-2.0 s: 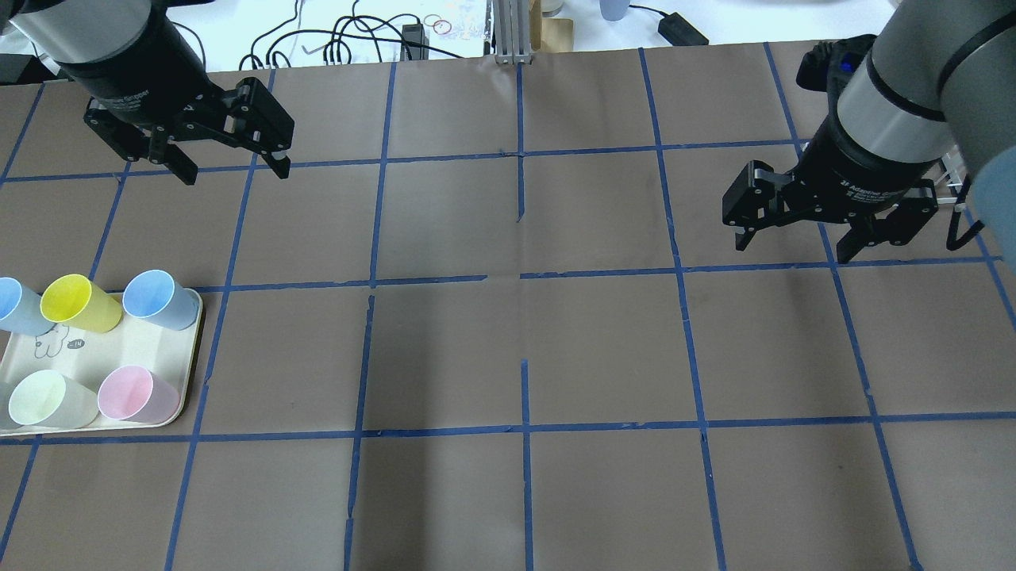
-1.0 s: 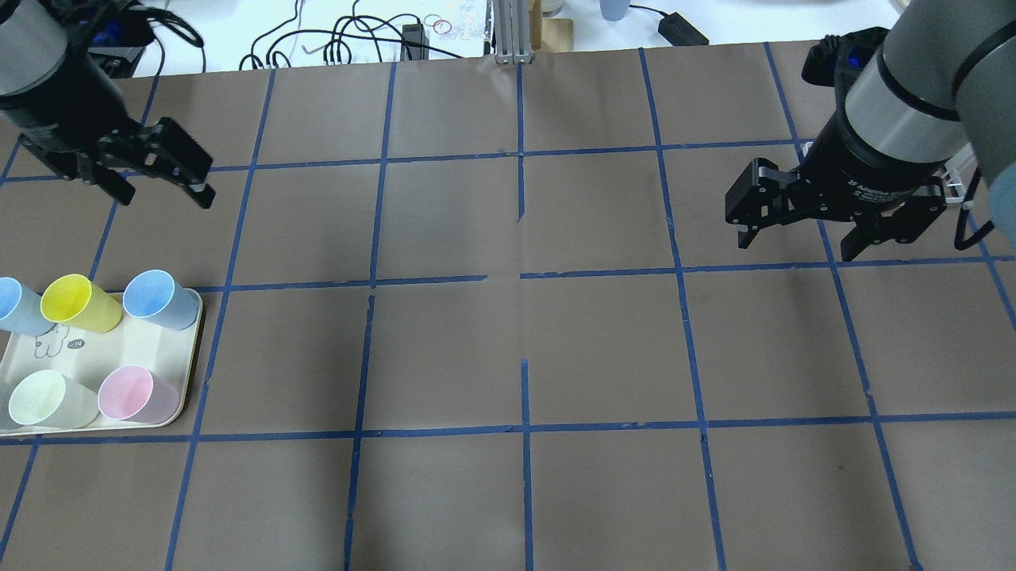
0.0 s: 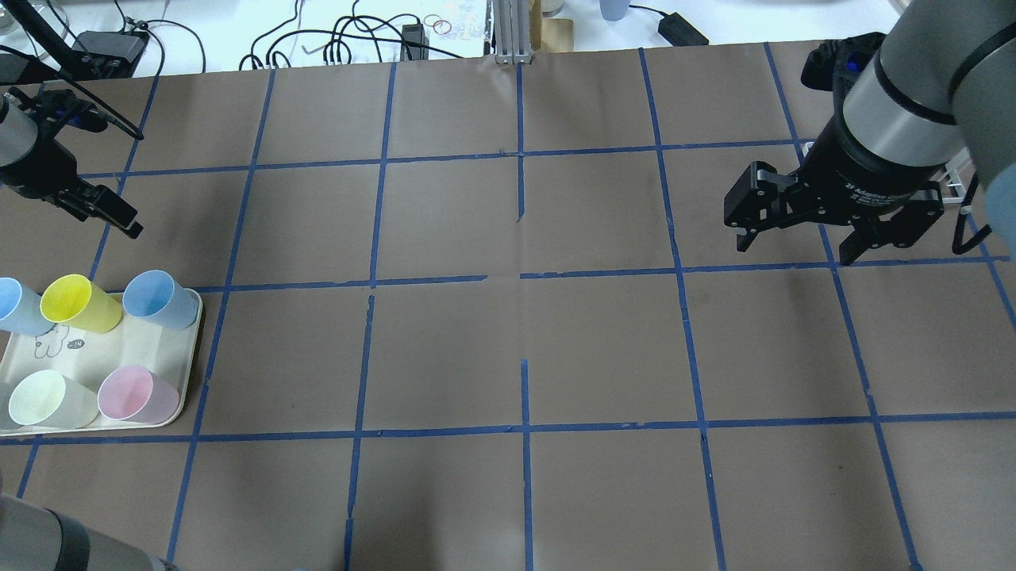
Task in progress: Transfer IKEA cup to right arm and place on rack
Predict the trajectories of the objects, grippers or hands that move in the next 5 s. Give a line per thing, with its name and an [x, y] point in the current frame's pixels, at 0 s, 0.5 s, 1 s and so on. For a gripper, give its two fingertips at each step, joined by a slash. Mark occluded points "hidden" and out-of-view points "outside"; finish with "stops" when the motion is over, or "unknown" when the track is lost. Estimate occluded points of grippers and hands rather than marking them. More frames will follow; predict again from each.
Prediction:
light blue plastic cup: [160, 300] [160, 300] [160, 300] [160, 300] [160, 300] [160, 300] [160, 300] [156, 296] [151, 291] [158, 277] [274, 258]
robot's left gripper: [85, 213]/[134, 229] [107, 241]/[151, 256] [114, 262]/[157, 275] [113, 272]/[158, 282] [117, 276]/[159, 283] [125, 286]/[162, 290] [121, 288]/[153, 292] [138, 293]/[142, 294] [120, 282]/[122, 282] [146, 271]/[147, 271] [252, 264]/[253, 263]
robot's right gripper: [746, 242]/[839, 255] [745, 243]/[838, 256] [742, 242]/[835, 255] [632, 229]/[711, 259] [560, 200]/[627, 245] [513, 168]/[566, 223] [495, 124]/[531, 199] [514, 82]/[535, 172] [527, 79]/[541, 164] [527, 79]/[535, 169] [528, 65]/[532, 161]

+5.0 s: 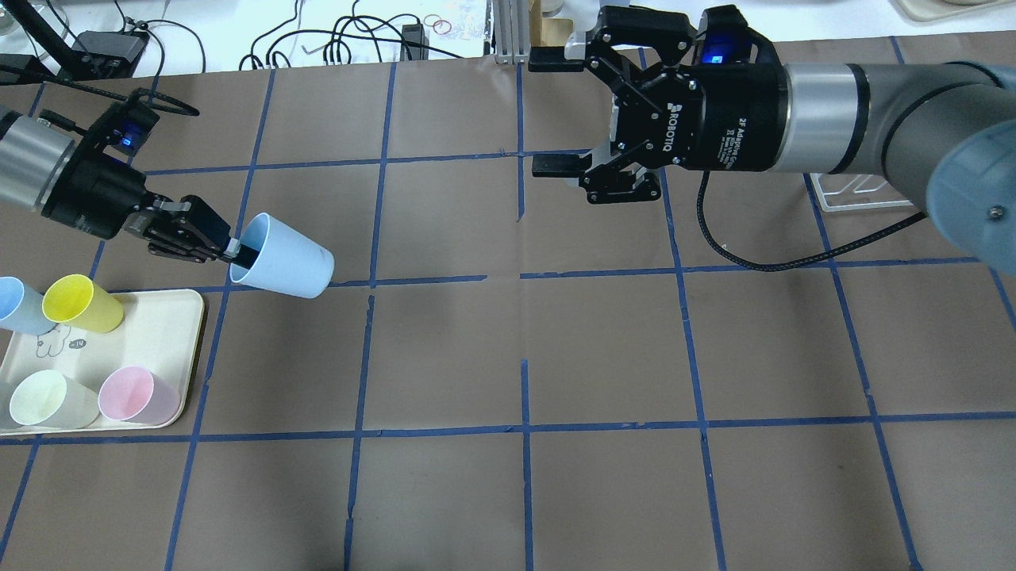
light blue plastic cup: [283, 257] [362, 234] [429, 188] [455, 152] [481, 153] [487, 158] [487, 157] [487, 156] [531, 137] [592, 116] [695, 183]
robot's left gripper: [259, 263]/[260, 262] [360, 240]/[361, 239] [419, 204]/[419, 202] [451, 175]/[451, 173] [468, 187]/[467, 185] [469, 189]/[469, 187] [470, 189]/[470, 187] [471, 190]/[470, 188] [472, 205]/[469, 175] [450, 214]/[439, 145] [431, 236]/[439, 167]
robot's right gripper: [528, 65]/[532, 161] [529, 64]/[532, 161] [532, 62]/[534, 158] [533, 67]/[535, 165] [530, 76]/[532, 177] [524, 85]/[527, 191] [518, 95]/[522, 190] [512, 106]/[516, 180] [528, 92]/[530, 166] [613, 65]/[611, 138] [703, 129]/[723, 184]

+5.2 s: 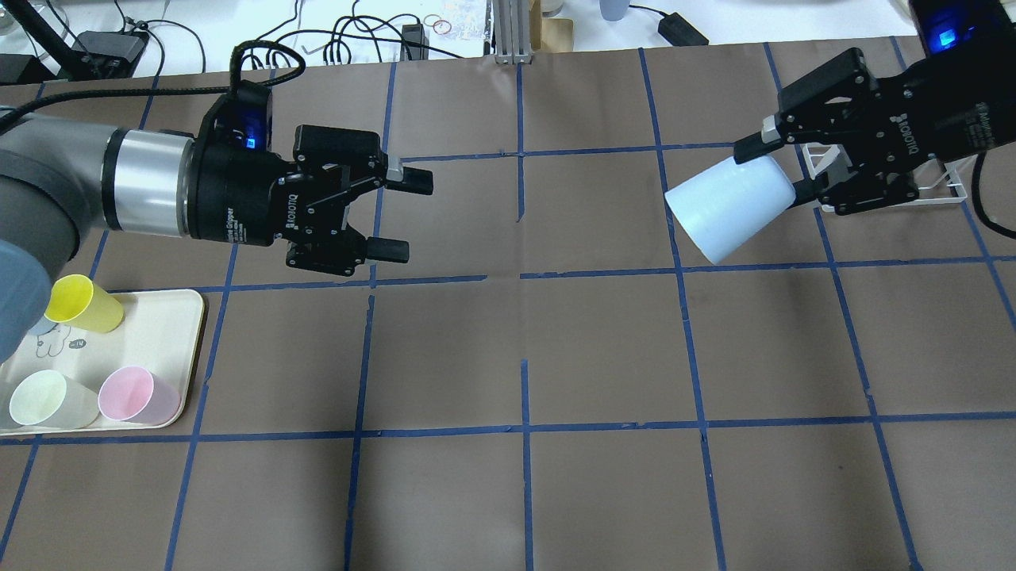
light blue plastic cup: [730, 206] [843, 211] [923, 185] [943, 150] [935, 141] [928, 141] [922, 143] [916, 147] [909, 153] [897, 167] [895, 168]
robot's left gripper: [414, 248]/[435, 185] [356, 259]/[400, 216] [307, 237]/[372, 220] [266, 182]/[346, 178] [222, 189]/[307, 190] [203, 173]/[290, 167] [200, 179]/[287, 170] [199, 172]/[285, 164] [198, 172]/[284, 163] [200, 186]/[284, 178] [199, 192]/[282, 184]
robot's right gripper: [734, 155]/[763, 199] [838, 174]/[889, 190] [915, 153]/[973, 150] [935, 120]/[990, 114] [928, 115]/[979, 107] [920, 113]/[968, 105] [914, 117]/[962, 109] [908, 121]/[954, 114] [899, 132]/[943, 125] [891, 142]/[934, 136] [887, 146]/[932, 140]

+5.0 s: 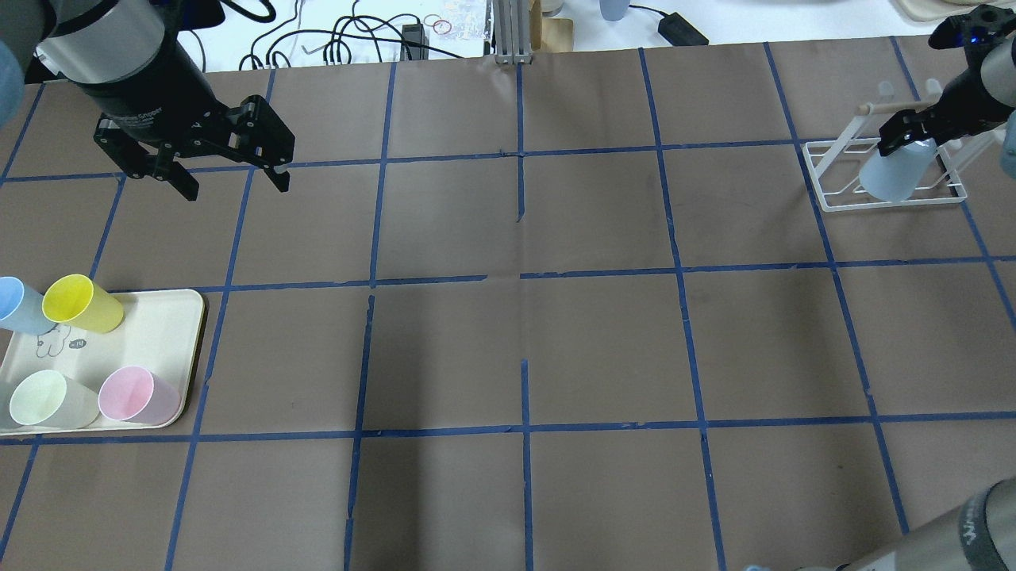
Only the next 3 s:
robot's right gripper: [887, 146]/[933, 140] [894, 145]/[958, 136] [903, 160]/[978, 160] [842, 182]/[927, 184] [774, 209]/[863, 205] [747, 229]/[839, 226] [724, 257]/[814, 253]

